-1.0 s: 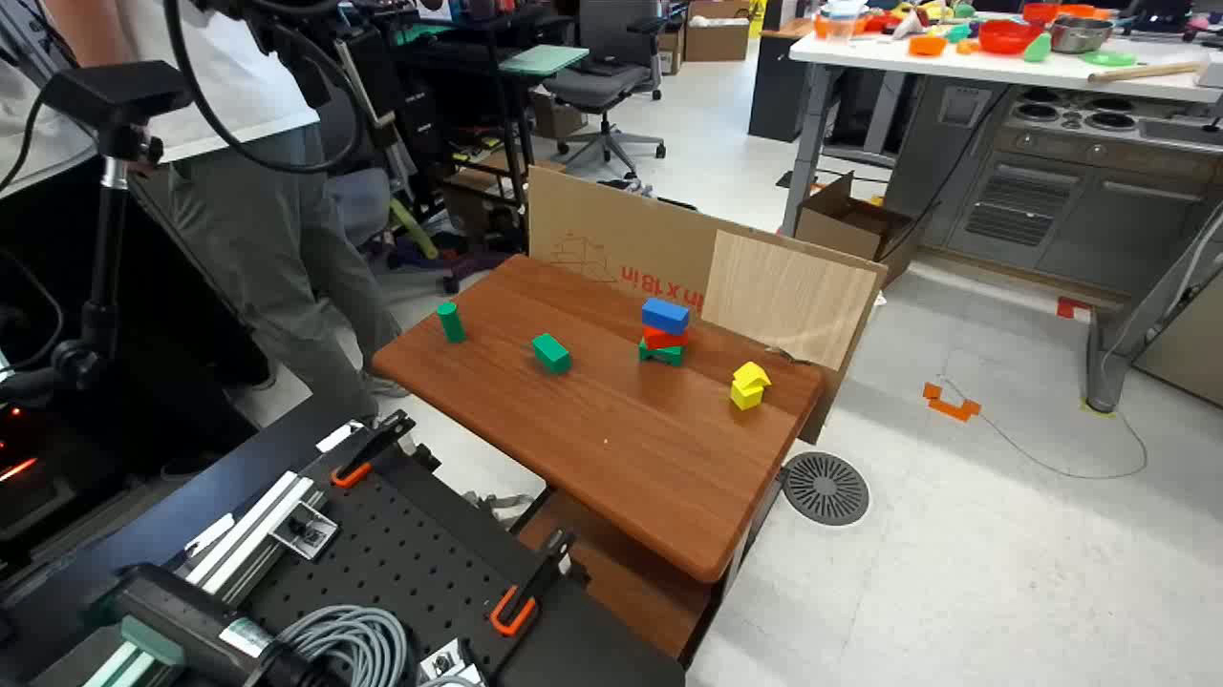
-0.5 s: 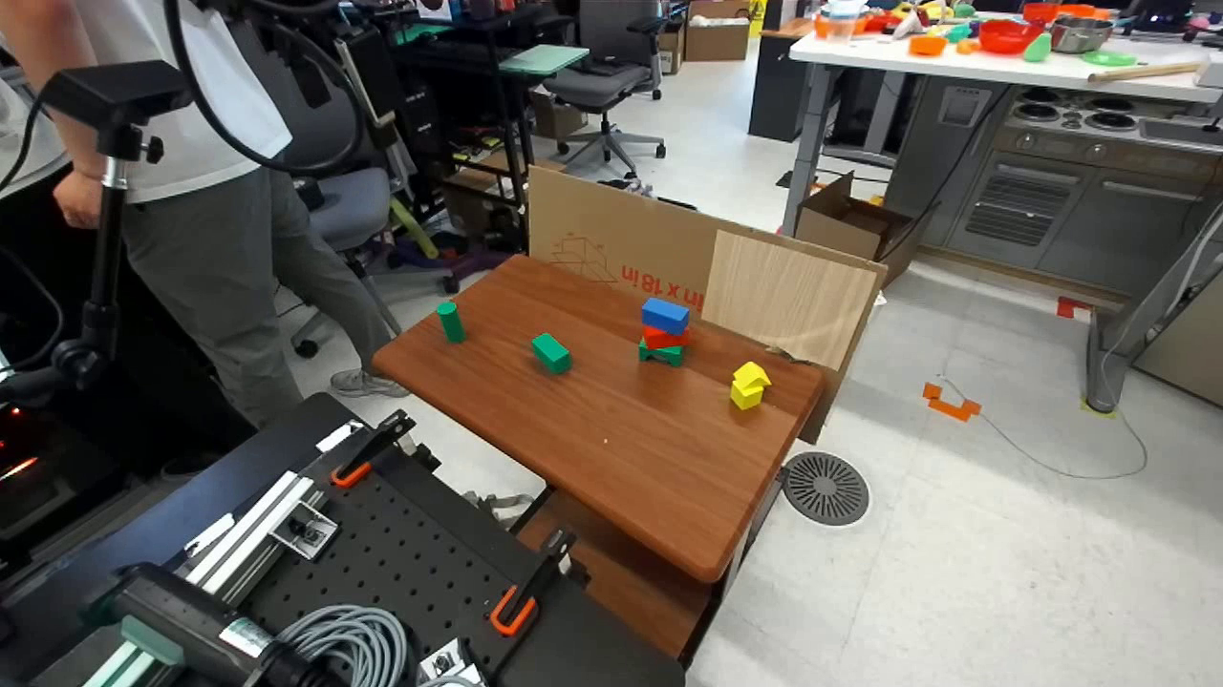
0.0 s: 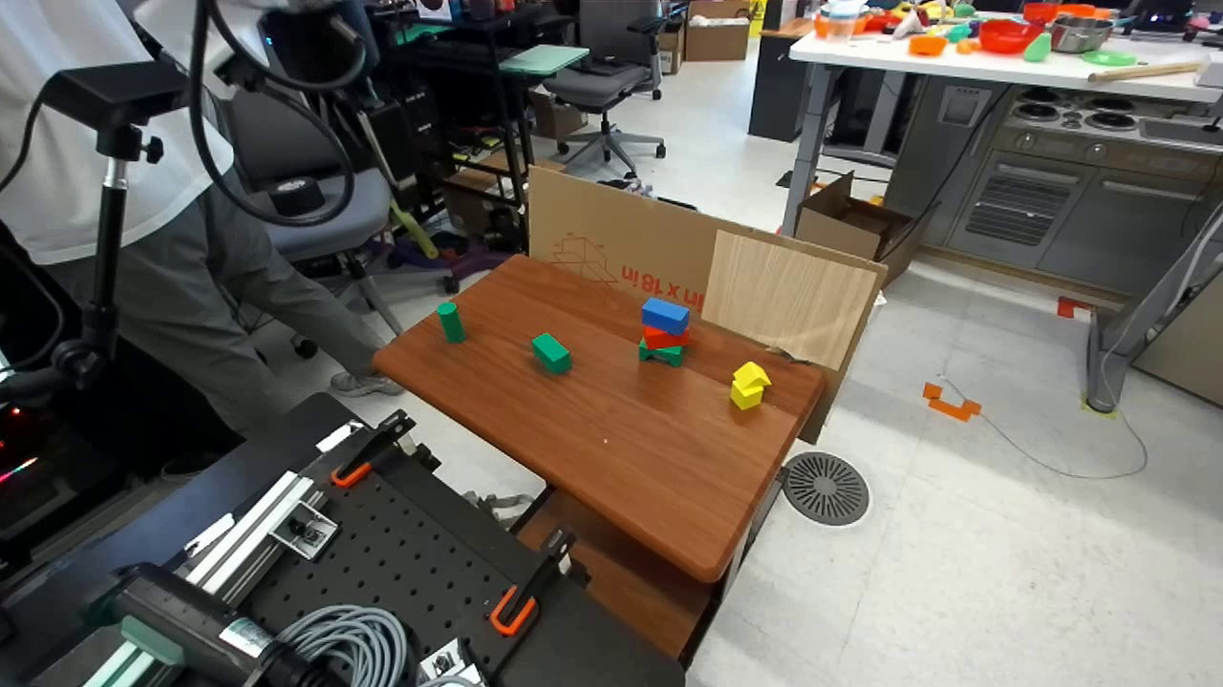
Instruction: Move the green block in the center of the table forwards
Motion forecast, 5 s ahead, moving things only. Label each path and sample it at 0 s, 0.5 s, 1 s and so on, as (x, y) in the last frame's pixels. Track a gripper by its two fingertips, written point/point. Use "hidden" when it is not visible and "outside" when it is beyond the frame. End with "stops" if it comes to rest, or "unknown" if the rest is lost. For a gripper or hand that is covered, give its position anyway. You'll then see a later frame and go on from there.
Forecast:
green rectangular block: (550, 353) (550, 353) (550, 353) (550, 353) (550, 353) (550, 353) (550, 353) (550, 351) (551, 325) (569, 251) (590, 215)
gripper: (410, 202)/(365, 169) (471, 293)/(442, 265) (512, 341)/(486, 314) (542, 355)/(516, 331) (557, 360)/(529, 338) (563, 340)/(534, 318) (563, 353)/(534, 331) (564, 363)/(534, 342) (563, 351)/(542, 336) (585, 262)/(562, 248) (610, 229)/(588, 215)

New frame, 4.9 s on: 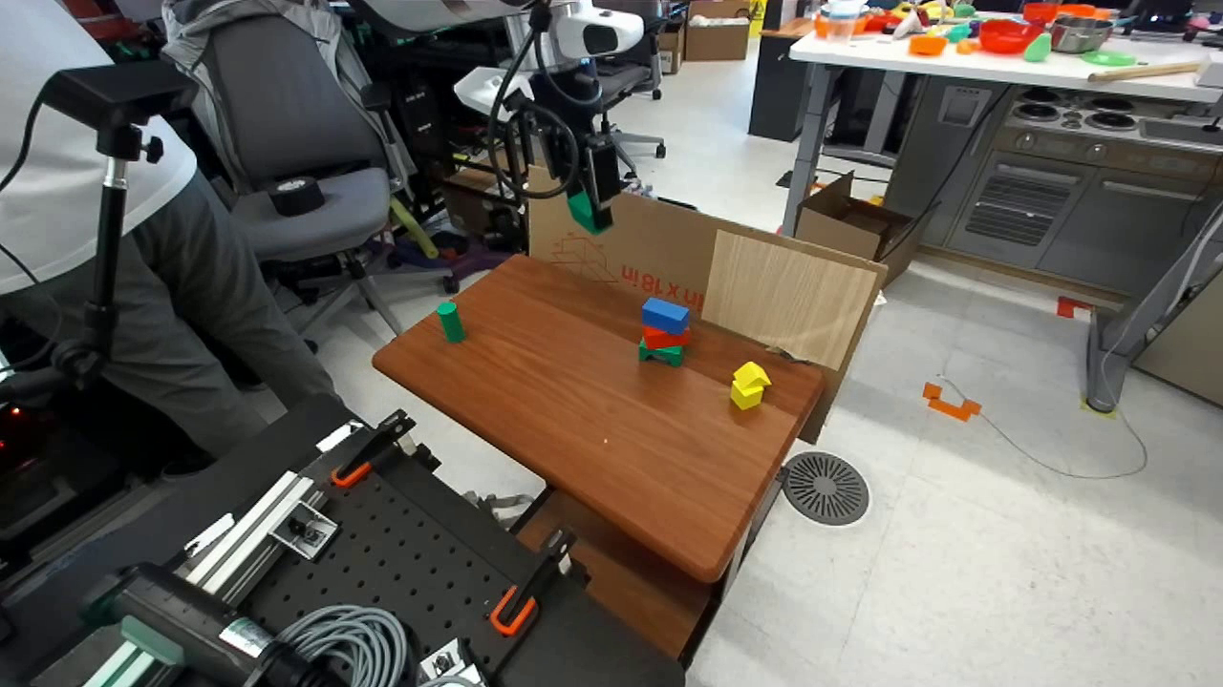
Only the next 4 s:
green rectangular block: (587, 212) (612, 239) (595, 287) (567, 341) (547, 371) stops
gripper: (606, 226)/(583, 213) (626, 255)/(611, 239) (608, 297)/(600, 279) (560, 359)/(572, 339) (532, 396)/(555, 379) (535, 379)/(555, 363) (529, 373)/(551, 356) (527, 347)/(550, 325) (524, 260)/(547, 234)

